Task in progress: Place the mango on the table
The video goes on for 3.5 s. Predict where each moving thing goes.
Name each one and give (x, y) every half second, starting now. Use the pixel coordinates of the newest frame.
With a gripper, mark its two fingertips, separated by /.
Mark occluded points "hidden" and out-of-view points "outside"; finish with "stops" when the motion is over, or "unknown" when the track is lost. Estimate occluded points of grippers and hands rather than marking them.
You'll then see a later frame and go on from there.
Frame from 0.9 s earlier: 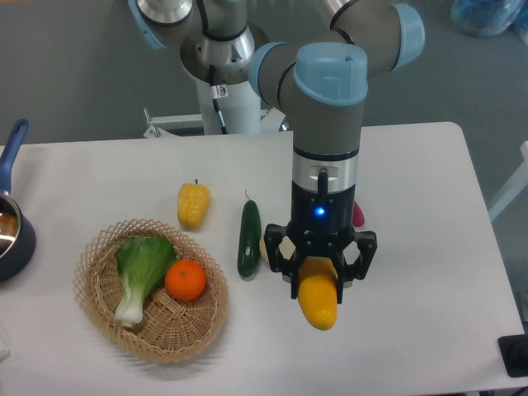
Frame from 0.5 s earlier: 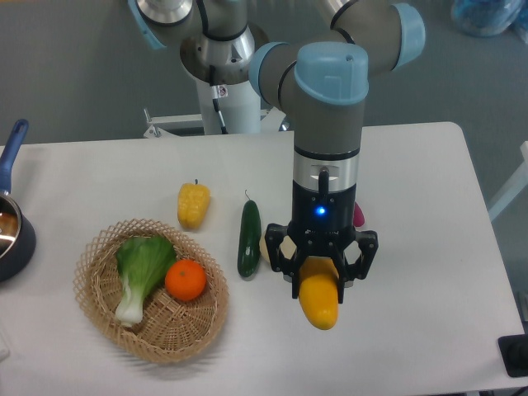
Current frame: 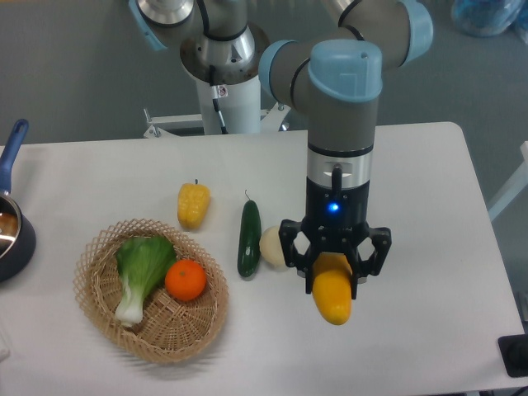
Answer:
yellow mango: (332, 285) (357, 254) (385, 228) (401, 216) (405, 214) (407, 213) stops
gripper: (342, 296)/(319, 294) (365, 268)/(345, 265) (389, 237)/(373, 230) (409, 219)/(395, 212) (410, 222)/(397, 214) (417, 221)/(395, 207) (429, 225)/(391, 204) (433, 236)/(380, 219)

